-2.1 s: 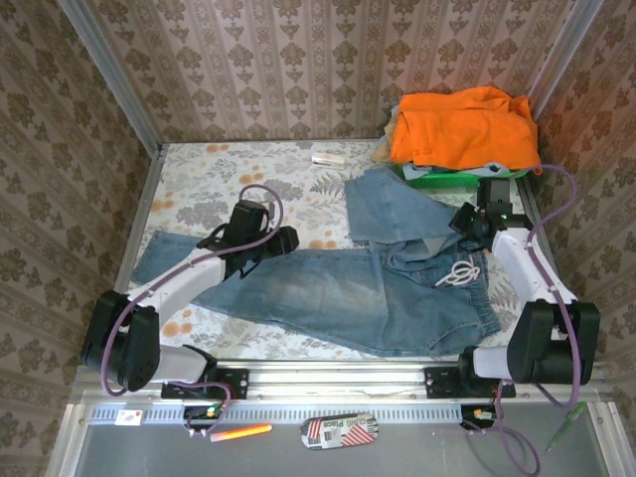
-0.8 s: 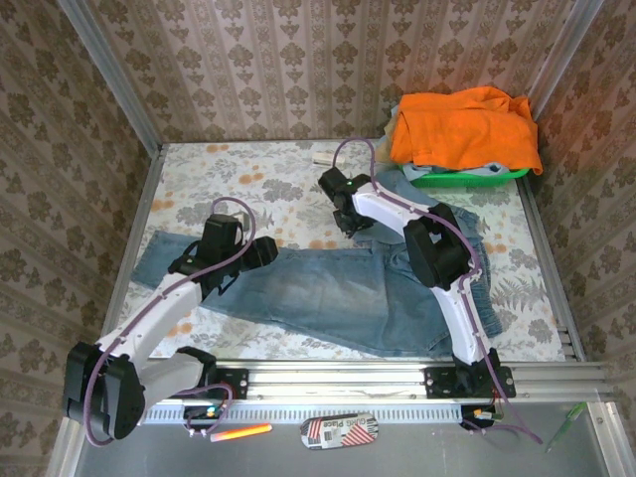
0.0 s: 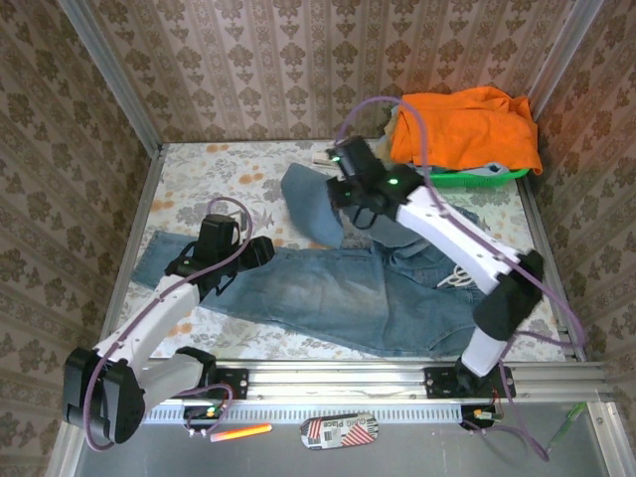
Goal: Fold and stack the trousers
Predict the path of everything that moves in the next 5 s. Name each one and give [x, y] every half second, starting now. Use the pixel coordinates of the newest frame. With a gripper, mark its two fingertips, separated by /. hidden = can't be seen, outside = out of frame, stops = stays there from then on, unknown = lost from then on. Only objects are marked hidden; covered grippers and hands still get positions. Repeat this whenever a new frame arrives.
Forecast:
blue denim trousers: [343, 276] [343, 279] [344, 282] [344, 284] [344, 284] [336, 276] [329, 269] stops
robot's left gripper: [252, 252]/[270, 247] [258, 252]/[279, 247] [327, 286]/[347, 301] [341, 297]/[349, 308] [341, 291]/[341, 291] [255, 214]/[256, 214] [200, 182]/[201, 182] [152, 171]/[152, 171] [130, 182]/[162, 168] [160, 216]/[166, 202] [169, 212]/[171, 204]
robot's right gripper: [339, 187]/[340, 187] [396, 231]/[397, 231] [392, 221]/[408, 222] [415, 227]/[433, 229] [418, 232]/[436, 235] [416, 242]/[433, 245] [395, 244]/[411, 246] [390, 242]/[407, 244] [382, 247]/[400, 249] [373, 246]/[390, 247] [375, 246]/[392, 247]

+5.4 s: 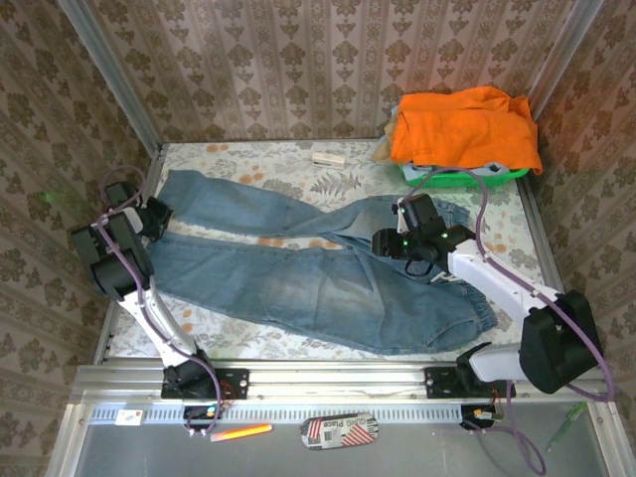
robot's left gripper: [171, 214]/[171, 214] [152, 195]/[158, 185] [152, 213]/[161, 196] [157, 213]/[160, 209] [165, 210]/[165, 210] [144, 196]/[145, 196] [142, 199]/[142, 198] [156, 174]/[156, 174] [166, 159]/[166, 159] [161, 163]/[176, 135] [223, 198]/[237, 175]
robot's right gripper: [376, 244]/[392, 246] [377, 244]/[394, 245] [378, 247]/[397, 248] [385, 244]/[403, 247] [385, 244]/[403, 247] [387, 244]/[404, 246] [379, 233]/[397, 235] [371, 226]/[388, 230] [371, 222]/[388, 226] [376, 214]/[395, 218] [412, 239]/[426, 245]

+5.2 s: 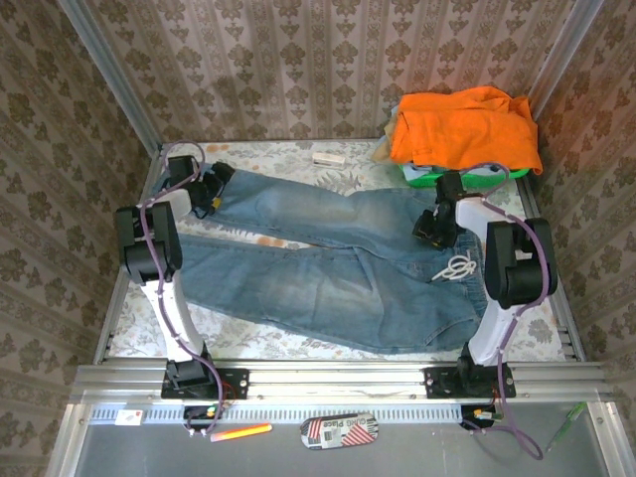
blue denim trousers: [324, 261] [321, 260] [319, 257] [315, 256] [334, 256] [345, 256] stops
robot's left gripper: [220, 199]/[233, 175] [256, 203]/[281, 187] [275, 276]/[303, 266] [253, 275]/[278, 261] [284, 281]/[311, 272] [297, 284]/[325, 277] [161, 280]/[177, 252] [150, 307]/[157, 282] [151, 304]/[153, 298] [150, 285]/[150, 285] [165, 266]/[165, 266]
robot's right gripper: [420, 235]/[433, 241] [411, 216]/[429, 221] [402, 290]/[420, 294] [407, 282]/[422, 288] [459, 266]/[472, 277] [480, 241]/[493, 253] [408, 251]/[425, 257] [394, 255]/[410, 260] [394, 254]/[410, 259] [423, 253]/[441, 262] [502, 283]/[515, 310]

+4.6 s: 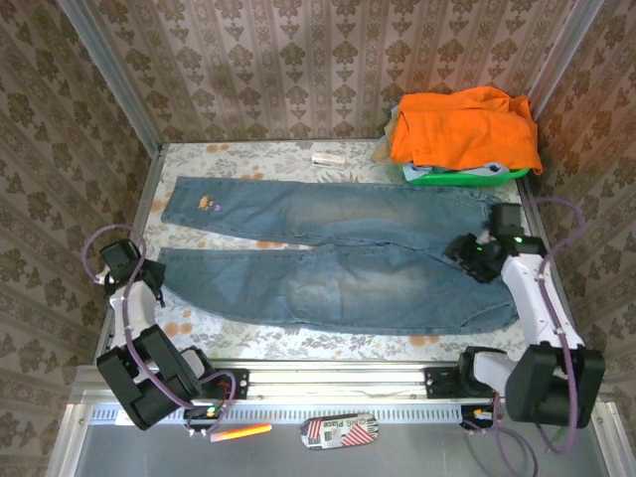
blue denim trousers: [347, 256] [348, 255] [348, 255] [350, 253] [340, 231] [342, 218] [345, 215] [346, 214] [348, 214] [353, 219] [361, 248]
robot's left gripper: [153, 279]/[153, 278] [164, 263]/[164, 263] [165, 259]/[166, 259] [156, 248]/[157, 248] [128, 220]/[128, 220] [131, 176]/[131, 176] [149, 173]/[149, 173] [151, 174]/[173, 150] [203, 206]/[227, 186] [228, 223]/[248, 204] [231, 277]/[252, 255]
robot's right gripper: [448, 254]/[463, 267] [507, 288]/[519, 315] [504, 304]/[512, 327] [508, 301]/[510, 305] [511, 234]/[512, 238] [497, 192]/[499, 195] [491, 183]/[493, 186] [488, 170]/[498, 183] [394, 183]/[410, 191] [377, 228]/[393, 232] [400, 257]/[417, 263]

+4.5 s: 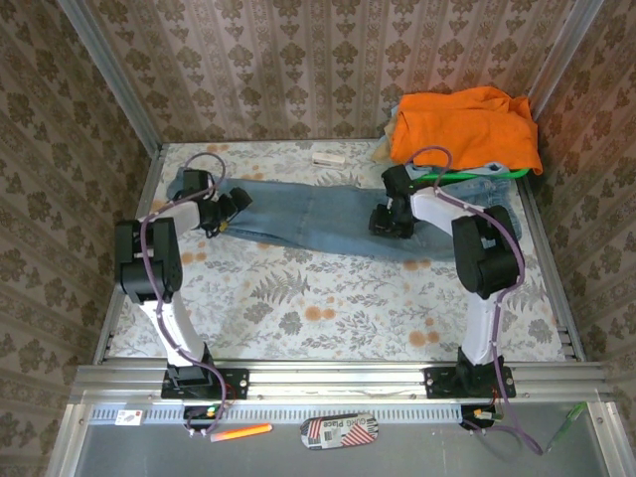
blue denim trousers: [353, 219] [361, 248] [363, 254] stops
robot's left gripper: [228, 223]/[248, 204] [230, 278]/[252, 256] [184, 266]/[202, 245] [194, 273]/[201, 265] [193, 264]/[194, 264] [188, 279]/[206, 262] [184, 274]/[204, 253] [171, 258]/[200, 234] [155, 294]/[170, 271] [169, 281]/[177, 264] [165, 280]/[177, 260]
robot's right gripper: [377, 229]/[394, 233] [400, 258]/[417, 263] [384, 253]/[402, 257] [382, 254]/[399, 257] [383, 255]/[399, 258] [381, 253]/[398, 257] [371, 256]/[387, 259] [346, 267]/[363, 267] [343, 271]/[360, 270] stops

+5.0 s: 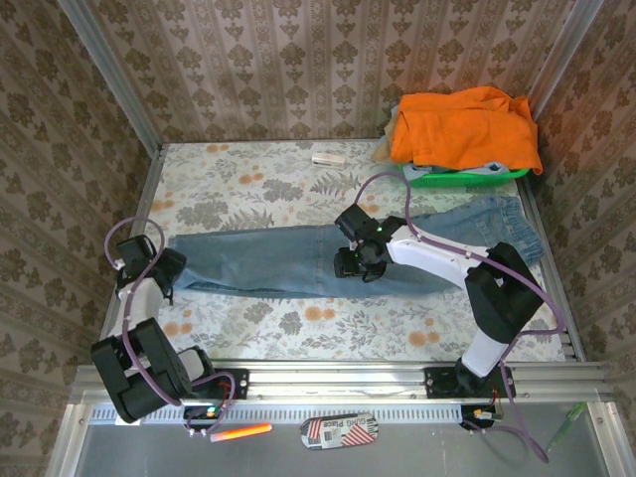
robot's left gripper: [165, 280]/[177, 260] [170, 282]/[178, 269] [165, 287]/[175, 271] [171, 292]/[177, 280] [162, 271]/[163, 271] [155, 278]/[163, 267] [209, 225]/[233, 211] [256, 252]/[275, 241] [255, 243]/[272, 232] [248, 242]/[265, 230] [244, 242]/[262, 229]
robot's right gripper: [342, 272]/[359, 271] [342, 272]/[359, 271] [341, 271]/[358, 270] [339, 270]/[357, 268] [339, 269]/[356, 267] [339, 271]/[356, 269] [391, 239]/[412, 244] [485, 257]/[498, 279] [489, 264]/[496, 282] [499, 243]/[501, 245] [494, 264]/[502, 278]

